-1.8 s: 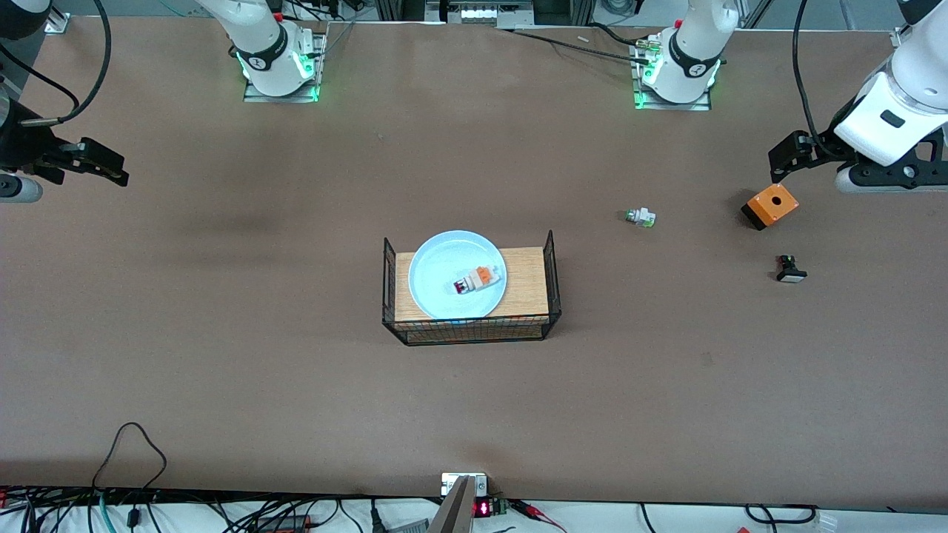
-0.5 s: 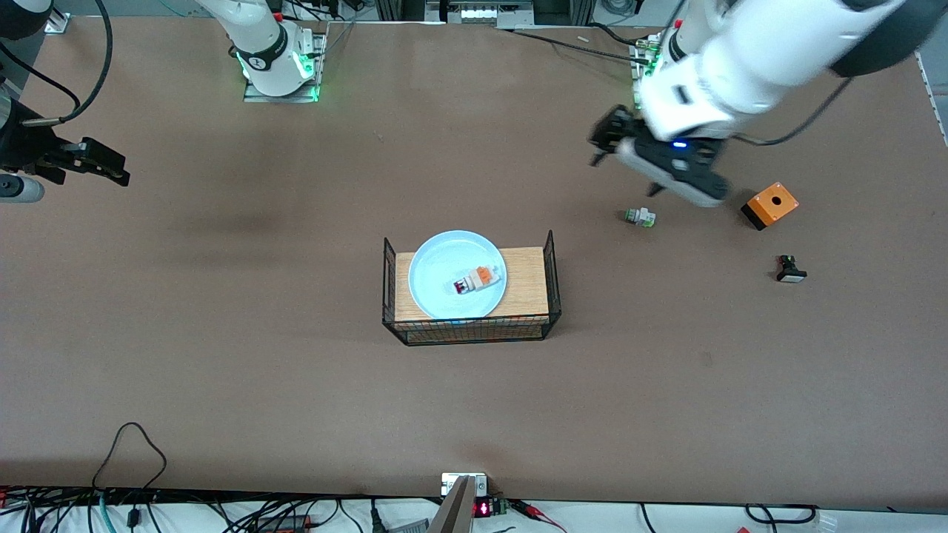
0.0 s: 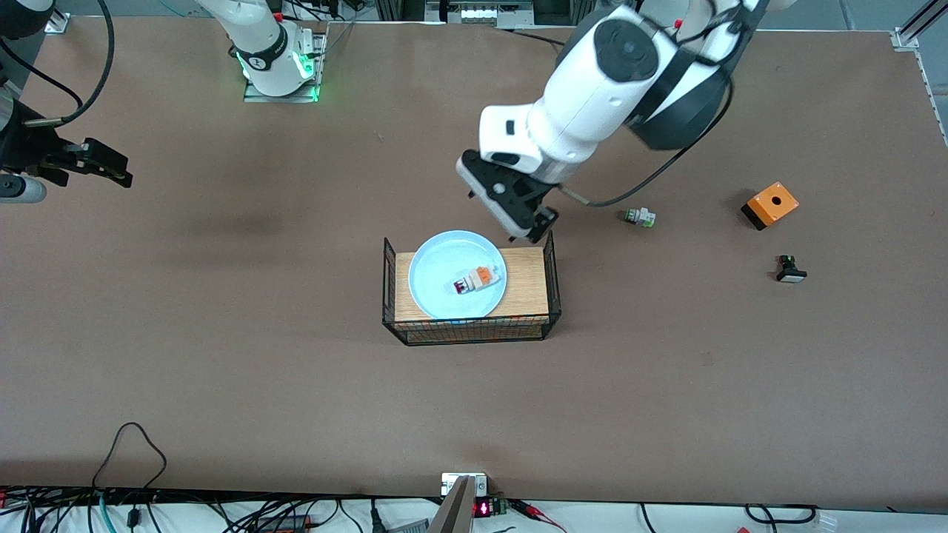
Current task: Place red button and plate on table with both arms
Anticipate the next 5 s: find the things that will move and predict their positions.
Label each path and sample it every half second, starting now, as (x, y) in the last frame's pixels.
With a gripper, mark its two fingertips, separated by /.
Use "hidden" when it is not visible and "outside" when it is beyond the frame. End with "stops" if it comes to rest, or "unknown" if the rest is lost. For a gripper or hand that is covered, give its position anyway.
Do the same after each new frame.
red button with white and orange body: (476, 280) (476, 280) (473, 275) (467, 265) (461, 254) hidden hidden hidden (714, 281) stops
robot's left gripper: (472, 196)/(508, 237) (453, 235)/(479, 273) (460, 260)/(482, 296) (462, 271)/(475, 292) (449, 256)/(460, 273) (548, 176)/(569, 187) (683, 224)/(706, 226) (708, 271)/(728, 272) (704, 289)/(721, 292) (699, 284)/(728, 289) (718, 251)/(765, 260)
robot's right gripper: (68, 181)/(127, 182) (69, 185)/(128, 186) (69, 185)/(128, 186) (68, 185)/(127, 186) (68, 185)/(126, 186) (68, 186)/(127, 188) (164, 177)/(215, 189) (319, 184)/(363, 204) (400, 198)/(431, 229) (411, 220)/(436, 254) (417, 231)/(439, 262)

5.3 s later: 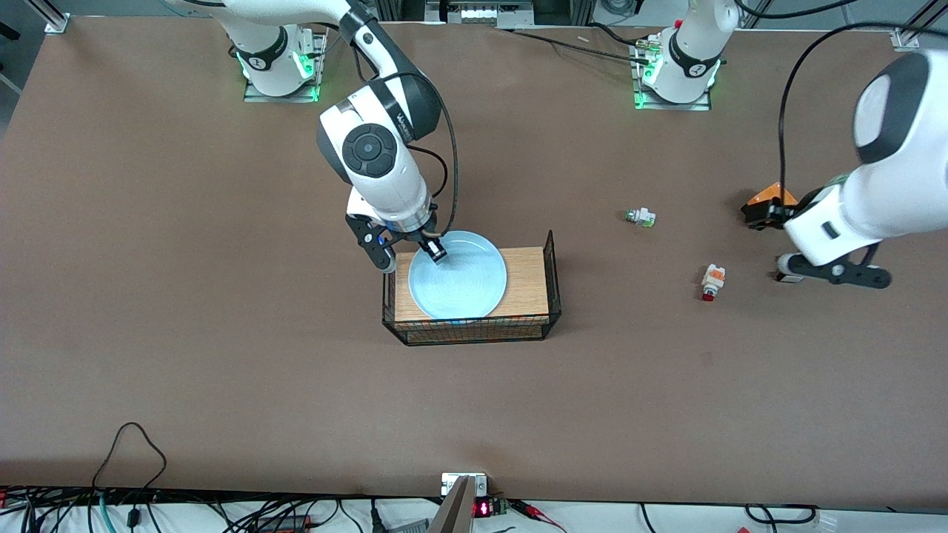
light blue plate: (458, 275) (458, 266) (459, 256) (443, 251) (377, 260) (289, 264) (264, 260) (252, 258) (248, 253) stops
robot's left gripper: (754, 223)/(810, 232) (782, 201)/(845, 207) (779, 194)/(839, 199) stops
robot's right gripper: (422, 236)/(438, 258) (431, 246)/(432, 248) (430, 242)/(431, 243) (424, 199)/(425, 200) (349, 211)/(349, 211) (238, 239)/(239, 240) (196, 238)/(197, 238) (201, 252)/(202, 252) (206, 253)/(206, 253) (191, 254)/(209, 253) (174, 251)/(216, 249)

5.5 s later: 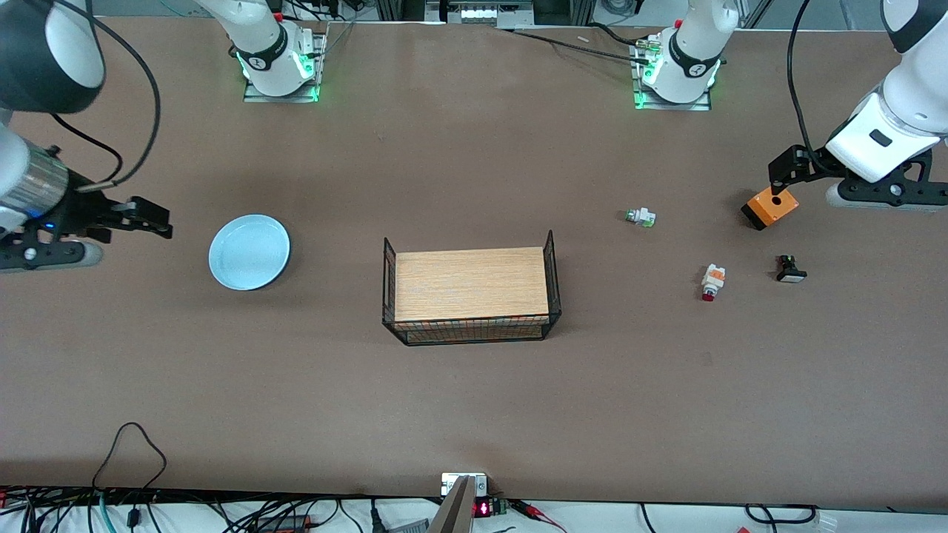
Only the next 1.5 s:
robot's right gripper: (113, 237)/(169, 233) (57, 224)/(117, 225) (61, 202)/(120, 203) (61, 194)/(120, 195)

